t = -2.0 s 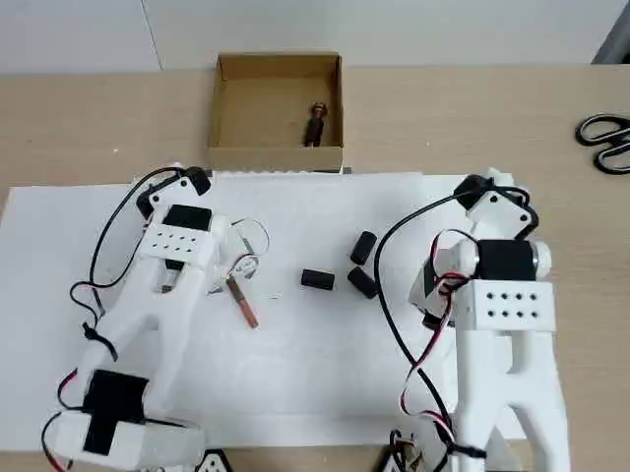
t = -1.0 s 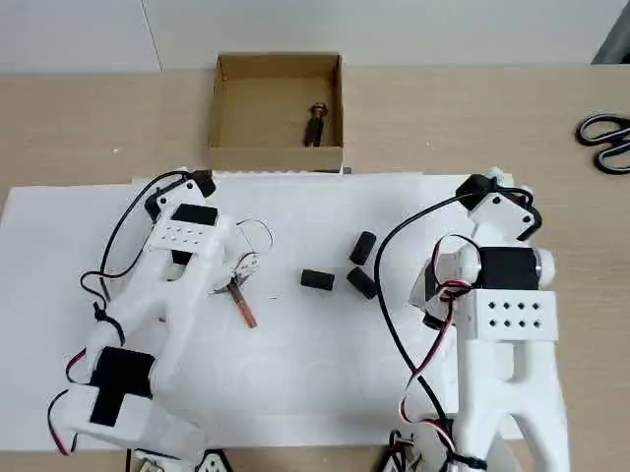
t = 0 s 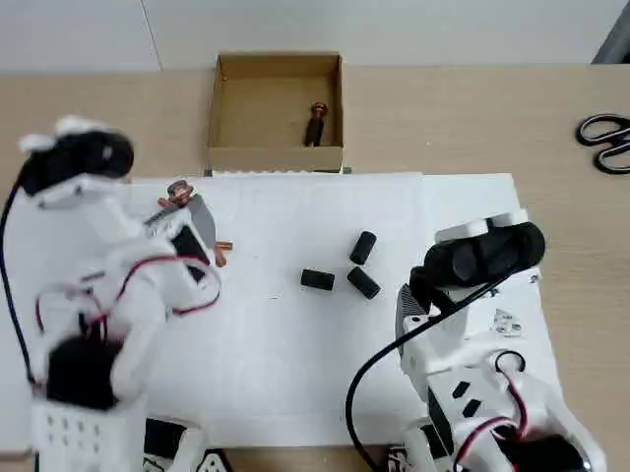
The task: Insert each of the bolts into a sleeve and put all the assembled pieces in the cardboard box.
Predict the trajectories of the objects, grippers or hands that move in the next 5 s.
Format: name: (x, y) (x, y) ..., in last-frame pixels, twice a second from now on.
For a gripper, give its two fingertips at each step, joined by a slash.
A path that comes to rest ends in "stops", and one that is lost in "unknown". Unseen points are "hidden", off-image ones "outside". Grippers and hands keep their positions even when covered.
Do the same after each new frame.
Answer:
copper-colored bolt: (199, 225) (218, 254) (240, 276) (259, 280) (275, 287) (279, 289) (286, 295) (293, 310) (298, 320) (309, 327) hidden
black sleeve: (422, 285) hidden hidden (326, 328) (307, 327) (307, 327) (308, 327) hidden hidden hidden hidden
left gripper: (183, 206)/(199, 195) (200, 239)/(216, 228) (220, 262)/(238, 251) (240, 265)/(258, 253) (256, 271)/(274, 260) (262, 273)/(279, 263) (272, 281)/(290, 272) (283, 299)/(301, 295) (287, 305)/(307, 311) (276, 296)/(305, 322) (231, 280)/(253, 295)
right gripper: (406, 286)/(433, 282) (355, 306)/(380, 294) (325, 328)/(347, 311) (319, 341)/(340, 323) (298, 337)/(320, 319) (297, 336)/(319, 319) (297, 335)/(320, 319) (297, 336)/(319, 319) (297, 336)/(319, 320) (304, 330)/(327, 314) (324, 297)/(347, 284)

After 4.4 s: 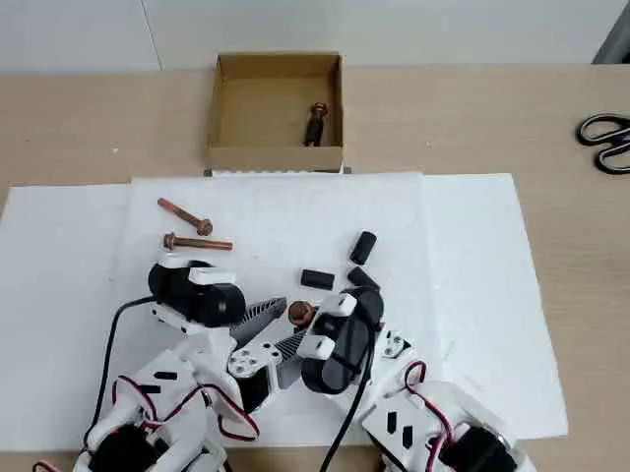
copper-colored bolt: (309, 327) hidden hidden hidden (320, 115) (301, 104) hidden hidden hidden (310, 128) (310, 128)
black sleeve: hidden hidden hidden hidden (320, 118) (298, 99) hidden hidden hidden (311, 135) (311, 135)
bolt with black sleeve: (315, 127) (315, 127) (315, 127) (315, 127) (315, 127) hidden hidden hidden hidden (328, 127) (328, 127)
left gripper: (285, 299)/(315, 327) (240, 283)/(263, 301) (195, 268)/(211, 274) (180, 265)/(192, 266) stops
right gripper: (300, 336)/(323, 320) (320, 304)/(343, 290) (340, 272)/(364, 261) (335, 205)/(358, 196) (309, 124)/(331, 116) (290, 105)/(309, 97) (285, 121)/(309, 111) (282, 144)/(311, 132) (283, 179)/(312, 162) (288, 220)/(313, 197) (304, 261)/(319, 232)

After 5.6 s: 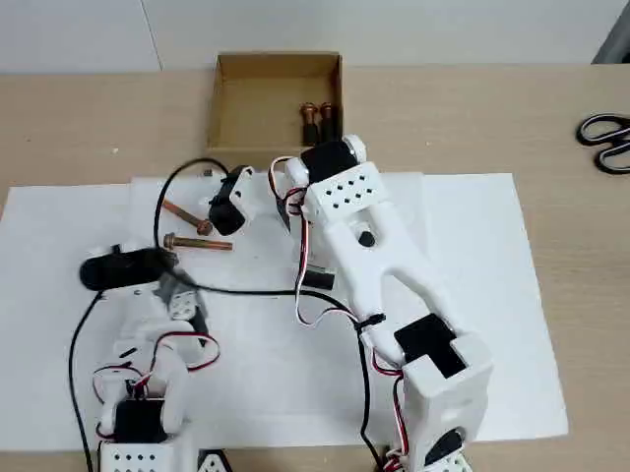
black sleeve: (317, 279) (317, 279) (317, 279) (317, 279) (317, 277) (319, 275) (335, 261) (372, 231) (418, 279) (468, 286) (489, 300)
left gripper: (170, 267)/(182, 269) (153, 269)/(163, 270) (153, 269)/(163, 270) (153, 269)/(163, 270) (153, 269)/(163, 270) (153, 269)/(163, 270) (152, 269)/(163, 270) (152, 269)/(162, 270) (159, 265)/(170, 266) (159, 212)/(174, 206) (160, 228)/(190, 221)
right gripper: (319, 276)/(325, 246) (317, 285)/(323, 257) (315, 291)/(321, 265) (315, 289)/(320, 268) (315, 286)/(320, 267) (313, 283)/(322, 266) (326, 267)/(340, 254) (361, 231)/(382, 227) (408, 272)/(428, 276) (458, 277)/(478, 285) (480, 290)/(500, 300)

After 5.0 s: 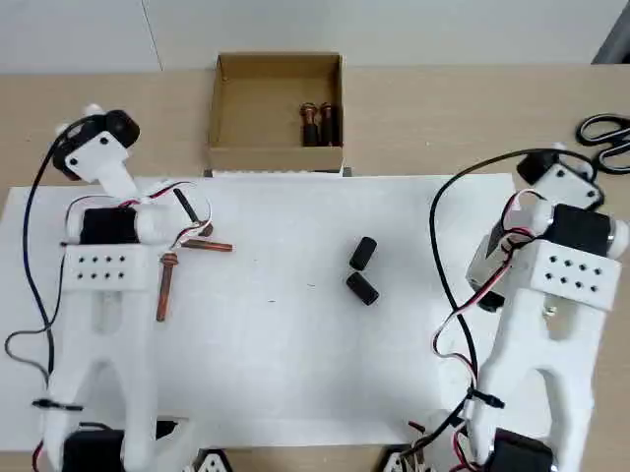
copper-colored bolt: (165, 285) (165, 285) (165, 285) (165, 285) (164, 285) (163, 285) (162, 284) (147, 246) (147, 208) (160, 185) (221, 218)
black sleeve: (489, 300) (498, 301) (503, 302) (503, 302) (503, 302) (503, 302) (496, 302) hidden hidden (415, 291) (353, 293)
left gripper: (160, 228)/(190, 221) (153, 257)/(181, 254) (149, 275)/(177, 276) (150, 276)/(178, 278) (150, 276)/(174, 279) (155, 274)/(171, 276) (156, 272)/(170, 274) (140, 231)/(155, 233) (135, 191)/(150, 188) (143, 166)/(159, 158) (202, 201)/(218, 190)
right gripper: (480, 290)/(500, 300) (489, 291)/(509, 302) (494, 292)/(514, 303) (494, 292)/(514, 303) (494, 292)/(514, 303) (494, 292)/(514, 303) (487, 292)/(507, 302) (453, 287)/(476, 293) (429, 291)/(455, 290) (399, 297)/(427, 289) (339, 299)/(365, 288)

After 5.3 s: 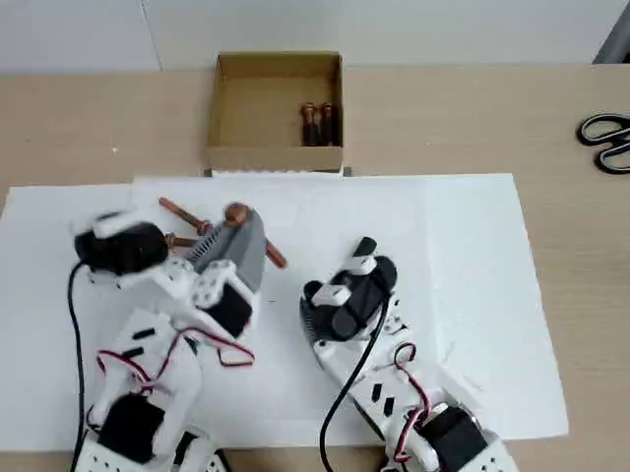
copper-colored bolt: (258, 237) (282, 263) (283, 268) (287, 276) (295, 291) (299, 304) (303, 310) (313, 304) (330, 290) (348, 269) (344, 206)
black sleeve: (316, 295) (313, 298) (313, 298) (306, 302) (305, 303) hidden (300, 311) (310, 302) (327, 287) (345, 267) (340, 203)
left gripper: (237, 221)/(254, 209) (264, 249)/(282, 236) (266, 254)/(283, 241) (271, 262)/(289, 250) (283, 277)/(301, 272) (285, 288)/(310, 294) (277, 288)/(311, 309) (254, 282)/(299, 302) (200, 271)/(228, 278) (169, 268)/(182, 270) (167, 270)/(179, 272)
right gripper: (303, 301)/(328, 288) (298, 304)/(324, 289) (298, 305)/(324, 289) (295, 311)/(318, 293) (295, 313)/(317, 296) (294, 316)/(316, 299) (294, 318)/(316, 300) (301, 310)/(323, 293) (315, 295)/(338, 279) (330, 270)/(355, 259) (324, 207)/(349, 198)

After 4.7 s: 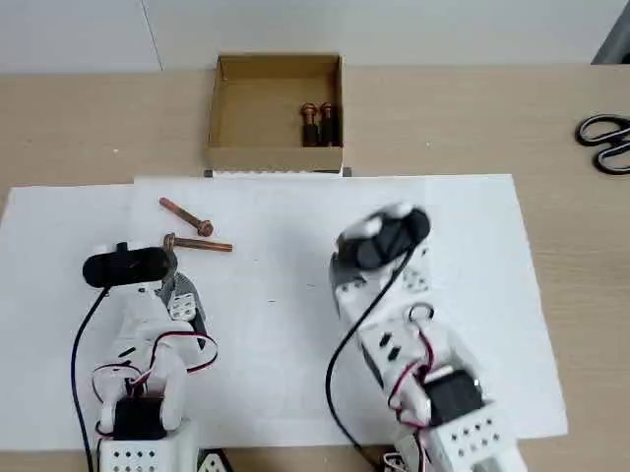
copper-colored bolt: (355, 259) (336, 171) (316, 115) (297, 104) hidden hidden hidden (295, 125) stops
black sleeve: (352, 258) (332, 166) (320, 111) hidden hidden hidden hidden (294, 120) stops
right gripper: (335, 259)/(361, 249) (317, 173)/(342, 163) (301, 116)/(322, 107) (285, 102)/(303, 93) (280, 113)/(307, 101) (280, 123)/(308, 112) (294, 146)/(325, 139) (311, 180)/(345, 177) (328, 221)/(365, 223) (329, 234)/(368, 240) (333, 233)/(371, 242)

